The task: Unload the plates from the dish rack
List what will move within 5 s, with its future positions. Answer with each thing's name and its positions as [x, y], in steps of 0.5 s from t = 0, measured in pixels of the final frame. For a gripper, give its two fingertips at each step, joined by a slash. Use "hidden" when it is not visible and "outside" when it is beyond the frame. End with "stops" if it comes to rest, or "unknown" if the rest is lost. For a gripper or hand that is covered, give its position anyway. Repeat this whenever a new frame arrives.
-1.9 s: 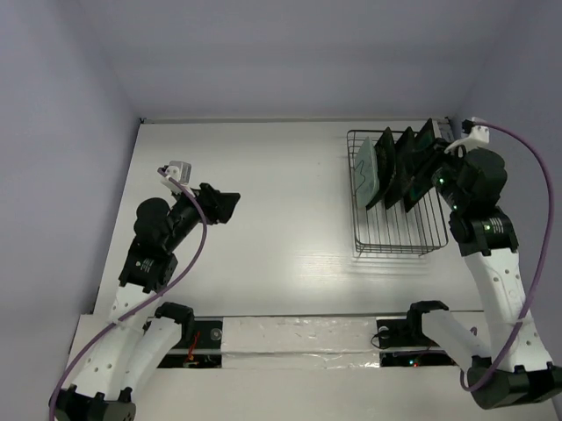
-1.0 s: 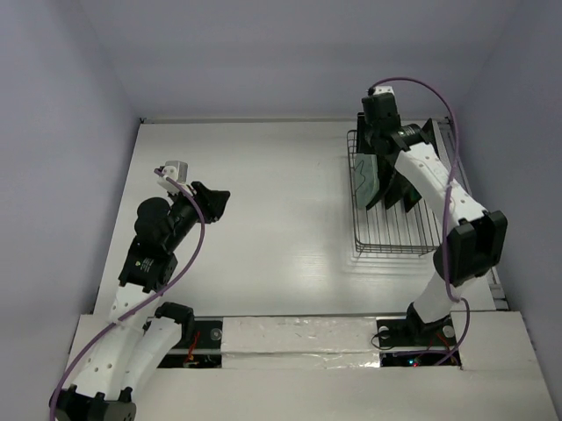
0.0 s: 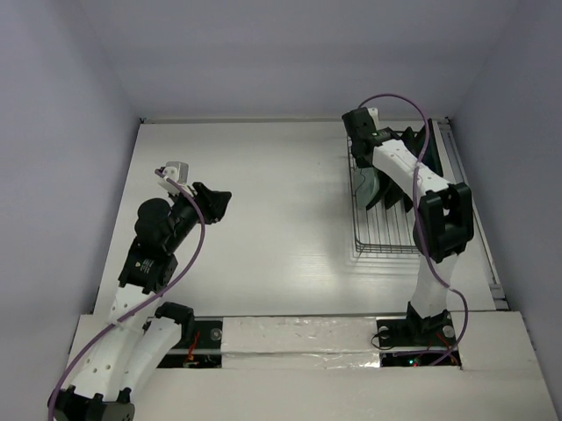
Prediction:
pale green rectangular plate: [366, 173] [366, 173] [374, 155] [304, 147] [241, 173] [211, 198] [211, 205] stops
right gripper: [358, 167]/[371, 165] [363, 168]/[368, 167] [369, 150]/[374, 150] [312, 140]/[316, 144] [253, 167]/[256, 171] [225, 191]/[228, 196] [221, 187]/[238, 202] [245, 165]/[255, 177] [348, 154]/[361, 159] [374, 154]/[390, 156] [379, 157]/[394, 157]

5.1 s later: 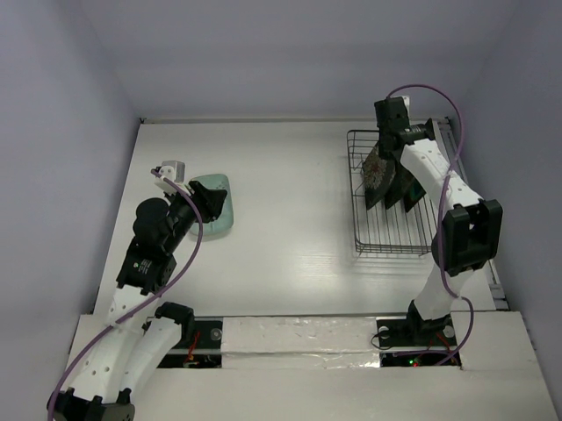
black floral square plate: [379, 168] [382, 166] [397, 143] [307, 178] [286, 200] [288, 208] stops
right gripper: [380, 158]/[394, 157] [387, 155]/[392, 155] [407, 138]/[413, 140] [327, 168]/[332, 174] [311, 192]/[315, 198] [304, 206]/[318, 211] [309, 190]/[325, 196] [379, 143]/[396, 148] [401, 155]/[416, 156] [405, 156]/[410, 156] [413, 153]/[418, 154]

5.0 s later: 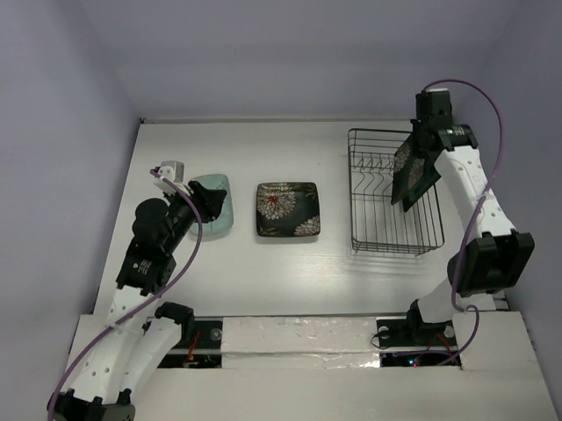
black floral square plate: [408, 164] [365, 146] [287, 186] [284, 191] [286, 199] [291, 206] stops
right gripper: [413, 153]/[418, 153] [385, 155]/[390, 159] [309, 184]/[315, 190] [306, 189]/[312, 195] [306, 197]/[314, 203] [305, 205]/[321, 212] [300, 211]/[318, 215] [338, 182]/[354, 189] [407, 151]/[423, 156] [419, 148]/[433, 150] [424, 149]/[432, 150]

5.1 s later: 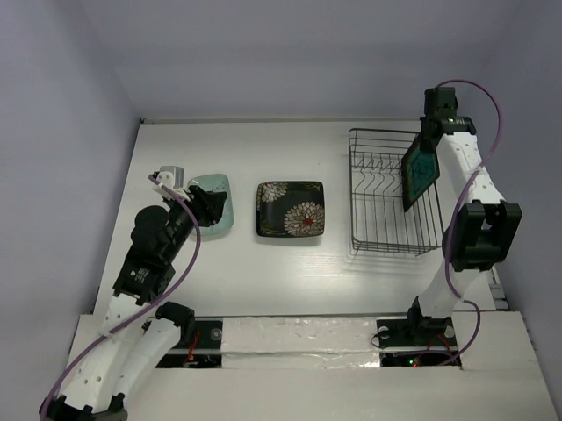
teal square plate with brown rim: [421, 167] [419, 167] [423, 152] [370, 142] [299, 169] [284, 192] [291, 203] stops
left gripper: [227, 193]/[219, 222] [227, 193]/[218, 222] [227, 193]/[218, 222] [227, 193]/[218, 222] [226, 193]/[217, 222] [225, 193]/[217, 222] [225, 193]/[216, 222] [224, 192]/[215, 222] [228, 192]/[220, 222] [226, 185]/[219, 218] [218, 175]/[212, 213]
right gripper: [425, 150]/[430, 151] [424, 152]/[430, 153] [430, 146]/[436, 148] [387, 139]/[393, 145] [321, 166]/[327, 173] [305, 188]/[312, 195] [312, 197]/[318, 203] [304, 199]/[326, 208] [313, 184]/[329, 194] [364, 158]/[370, 183] [409, 145]/[409, 182]

